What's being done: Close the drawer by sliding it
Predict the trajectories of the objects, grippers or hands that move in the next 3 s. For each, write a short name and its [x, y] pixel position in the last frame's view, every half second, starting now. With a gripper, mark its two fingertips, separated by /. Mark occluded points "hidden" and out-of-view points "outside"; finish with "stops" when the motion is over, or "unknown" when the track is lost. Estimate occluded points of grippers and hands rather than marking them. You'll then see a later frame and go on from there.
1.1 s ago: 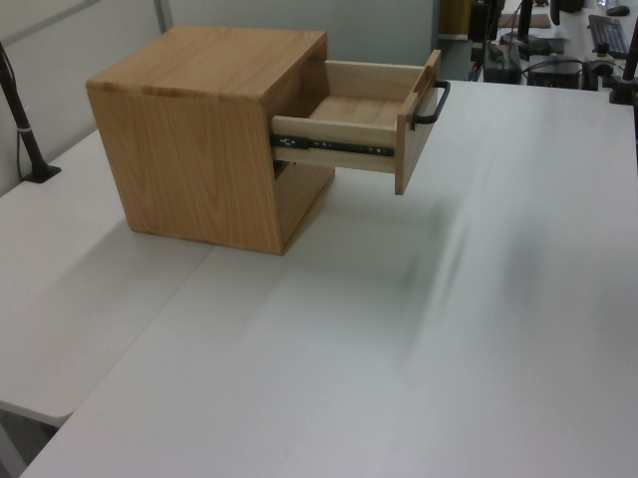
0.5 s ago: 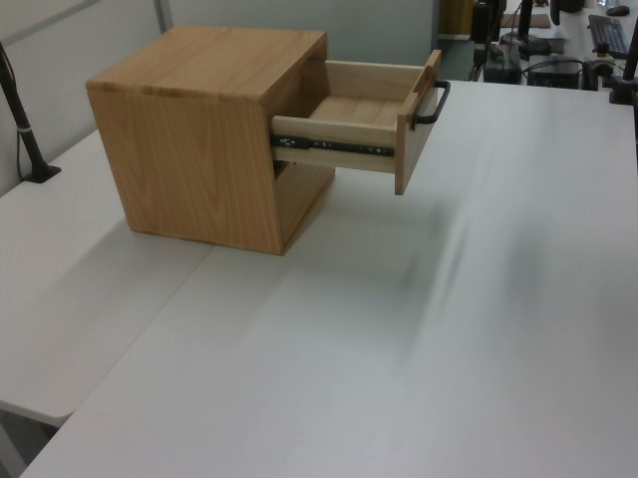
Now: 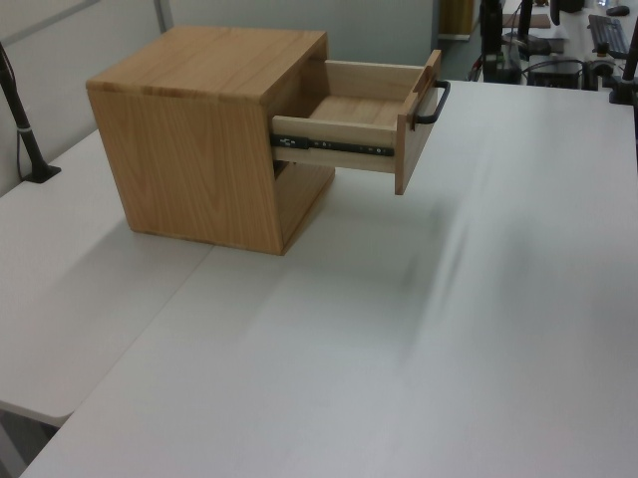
wooden drawer with black handle: [365, 122] [365, 122] [328, 117] [283, 112] [243, 108] stops
gripper: [488, 54]/[490, 73] [463, 94]/[462, 99] [415, 123]/[414, 123] [360, 110]/[360, 110] [326, 99]/[326, 99] [357, 91]/[356, 92] [459, 59]/[438, 70]

